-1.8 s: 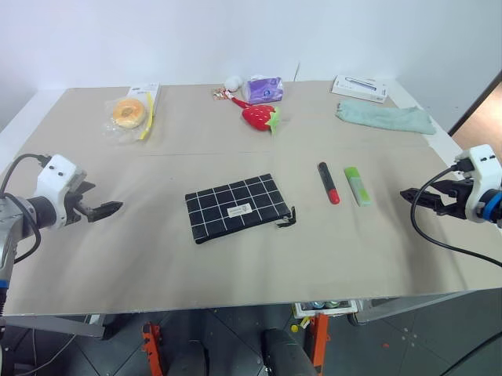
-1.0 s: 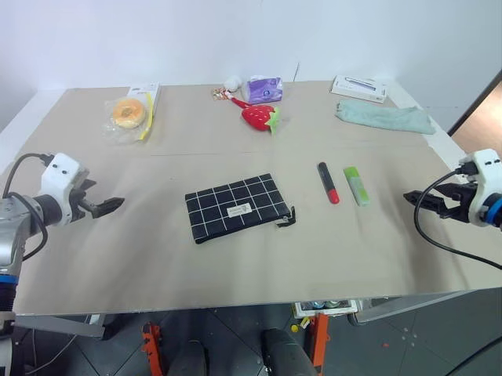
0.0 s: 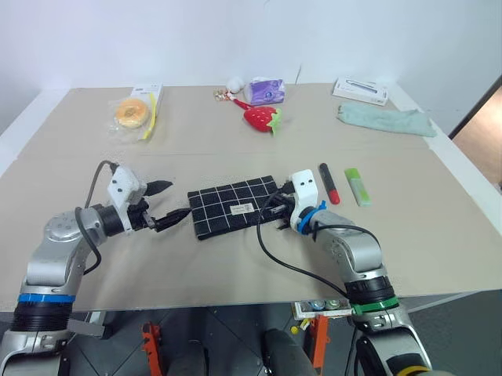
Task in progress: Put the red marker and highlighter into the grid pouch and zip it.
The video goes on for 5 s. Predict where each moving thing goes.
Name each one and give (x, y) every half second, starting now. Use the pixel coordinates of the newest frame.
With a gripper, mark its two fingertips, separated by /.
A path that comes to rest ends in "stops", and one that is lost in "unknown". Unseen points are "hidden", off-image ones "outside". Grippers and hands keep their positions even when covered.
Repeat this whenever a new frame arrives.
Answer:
black grid zipper pouch: (238, 207) (238, 207) (239, 206) (239, 206) (243, 204) (246, 203) (248, 202) (249, 203) (250, 204) (250, 201) (254, 197)
green highlighter: (358, 186) (358, 186) (358, 188) (358, 190) hidden hidden (367, 192) stops
left gripper: (192, 209)/(173, 183) (184, 219)/(186, 184) (202, 212)/(206, 185) (219, 201)/(220, 192) (223, 203)/(224, 196) (227, 205)/(228, 201) (229, 206)/(229, 203) (230, 206)/(231, 203) (231, 207)/(232, 204) (235, 200)/(236, 197) (239, 193)/(240, 190)
right gripper: (264, 205)/(268, 198) (263, 206)/(267, 199) (263, 206)/(267, 199) (263, 206)/(267, 199) (277, 208)/(288, 201) (291, 210)/(309, 202) (293, 219)/(310, 214) (295, 219)/(305, 215) (297, 219)/(301, 216) (289, 218)/(291, 216) (295, 222)/(297, 219)

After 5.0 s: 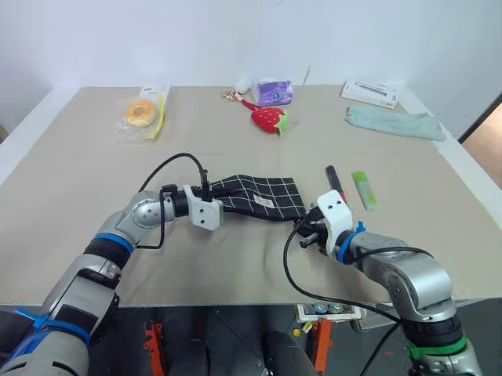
black grid zipper pouch: (254, 197) (250, 198) (248, 194) (250, 194) (255, 199) (253, 205) (255, 199) (256, 193) (256, 189) (256, 189) (253, 182)
left gripper: (239, 193)/(240, 190) (238, 190)/(239, 186) (238, 185)/(239, 181) (238, 189)/(239, 185) (239, 201)/(240, 197) (240, 208)/(241, 204) (240, 195)/(241, 192) (240, 185)/(240, 181) (240, 179)/(240, 175) (241, 175)/(241, 172) (241, 172)/(241, 168)
right gripper: (295, 222)/(297, 219) (280, 226)/(282, 223) (267, 222)/(269, 219) (275, 221)/(277, 218) (293, 221)/(295, 218) (289, 222)/(292, 220) (290, 221)/(292, 218) (288, 219)/(290, 216) (281, 217)/(284, 214) (278, 222)/(281, 219) (263, 211)/(265, 208)

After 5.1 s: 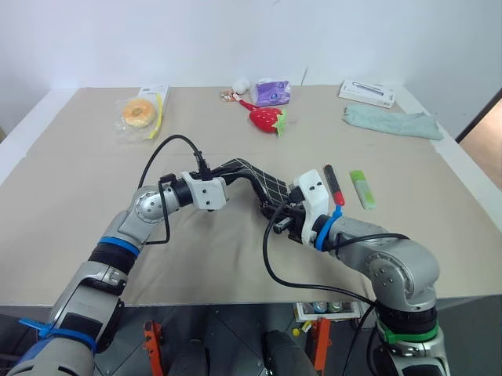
black grid zipper pouch: (252, 180) (254, 186) (259, 195) (259, 195) (258, 196) (259, 195) (266, 188) (268, 188) (266, 187) (264, 184) (263, 180)
black marker with red cap: (333, 185) (333, 185) (333, 185) (333, 185) (333, 185) (333, 185) (333, 185) (333, 185) (331, 179) (327, 177) (315, 193)
left gripper: (241, 171)/(241, 167) (240, 184)/(240, 180) (247, 200)/(247, 196) (246, 200)/(246, 196) (246, 201)/(246, 197) (247, 201)/(247, 197) (246, 189)/(246, 185) (244, 184)/(243, 181) (242, 182)/(241, 179) (239, 180)/(239, 177) (239, 179)/(238, 176)
right gripper: (260, 208)/(262, 206) (258, 203)/(260, 201) (261, 207)/(264, 204) (261, 209)/(263, 207) (256, 211)/(259, 208) (253, 213)/(258, 206) (301, 199)/(322, 188) (324, 194)/(349, 186) (328, 193)/(343, 186) (338, 191)/(345, 181) (330, 205)/(335, 193)

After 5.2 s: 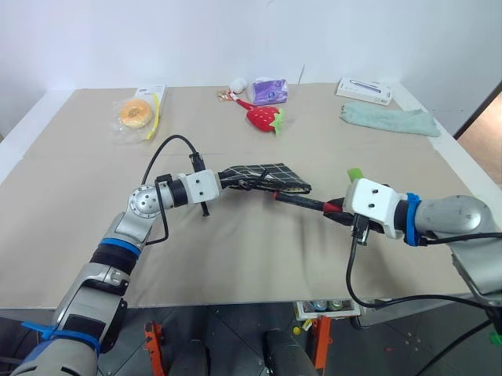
black grid zipper pouch: (263, 178) (264, 177) (264, 183) (264, 185) (268, 186) (275, 184) (280, 187) (285, 188) (283, 186) stops
black marker with red cap: (308, 203) (310, 201) (310, 205) (309, 203) (298, 197) (280, 188) hidden hidden hidden (278, 183) (278, 183)
green highlighter: (361, 188) (361, 188) (361, 188) (361, 188) (361, 188) (361, 188) (361, 188) (361, 188) (361, 188) (361, 188) (348, 188)
left gripper: (239, 178)/(238, 175) (239, 180)/(238, 177) (239, 182)/(238, 179) (240, 183)/(239, 180) (247, 185)/(246, 182) (259, 190)/(258, 186) (259, 199)/(259, 196) (257, 195)/(256, 191) (254, 189)/(253, 185) (250, 184)/(249, 180) (249, 182)/(248, 178)
right gripper: (323, 214)/(327, 202) (325, 212)/(329, 200) (325, 217)/(329, 205) (324, 215)/(328, 203) (310, 208)/(314, 197) (289, 198)/(292, 187) (292, 194)/(294, 184) (300, 197)/(307, 184) (322, 199)/(337, 188) (344, 200)/(368, 193) (344, 200)/(361, 192)

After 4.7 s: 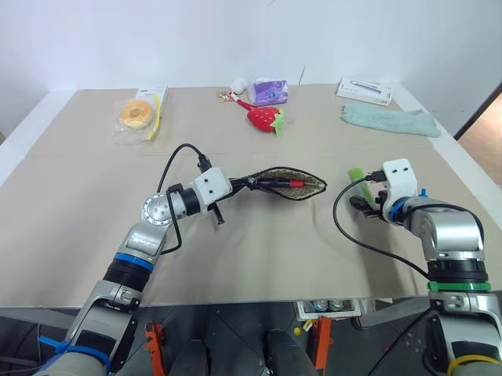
black grid zipper pouch: (280, 183) (280, 183) (280, 183) (283, 186) (287, 188) (288, 189) (287, 189) (287, 189) (288, 188) (282, 191) (273, 209)
green highlighter: (361, 188) (340, 187) (320, 187) (297, 185) (293, 187) (291, 188) hidden hidden hidden hidden hidden
left gripper: (249, 183)/(248, 179) (249, 182)/(248, 178) (249, 182)/(248, 178) (252, 182)/(251, 178) (256, 182)/(255, 179) (256, 184)/(254, 181) (255, 185)/(254, 181) (255, 185)/(253, 182) (255, 186)/(254, 183) (254, 190)/(253, 186) (241, 211)/(239, 183)
right gripper: (350, 200)/(371, 194) (339, 200)/(354, 190) (329, 200)/(337, 185) (310, 197)/(316, 181) (294, 201)/(297, 175) (286, 187)/(299, 146) (272, 186)/(279, 164) (276, 187)/(277, 183) (320, 187)/(321, 183) (355, 186)/(364, 174) (360, 184)/(386, 158)

